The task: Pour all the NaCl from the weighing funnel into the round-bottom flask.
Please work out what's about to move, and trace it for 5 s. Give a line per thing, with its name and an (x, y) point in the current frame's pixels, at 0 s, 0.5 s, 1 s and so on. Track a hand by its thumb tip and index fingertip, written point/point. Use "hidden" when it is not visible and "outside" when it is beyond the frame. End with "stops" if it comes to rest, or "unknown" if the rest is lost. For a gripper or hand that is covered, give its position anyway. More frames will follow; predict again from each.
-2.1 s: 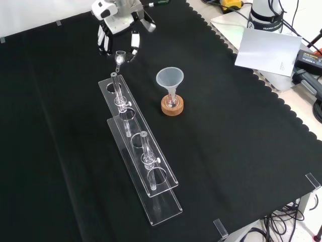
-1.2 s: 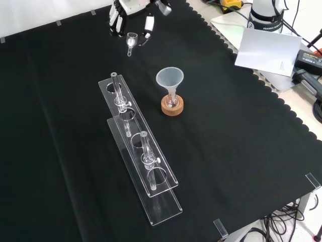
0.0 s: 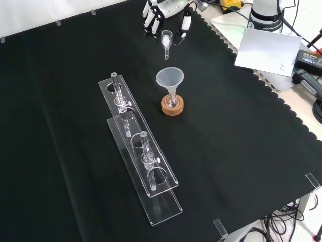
glass weighing funnel: (167, 42) (167, 46) (168, 48) (168, 49) (168, 50) (168, 51) stops
white NaCl powder: (166, 41) (166, 46) (167, 47) (167, 48) (167, 50) (167, 51) (167, 52) stops
five-fingered robot hand: (175, 43)/(157, 37) (176, 47)/(158, 42) (177, 48)/(159, 44) (177, 49)/(159, 45) (178, 49)/(159, 47) (177, 50)/(159, 48) stops

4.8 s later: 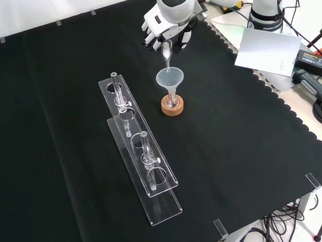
white NaCl powder: (167, 54) (166, 53) (167, 55) (168, 57) (167, 57) (167, 57) (167, 59) (169, 78) (172, 104) stops

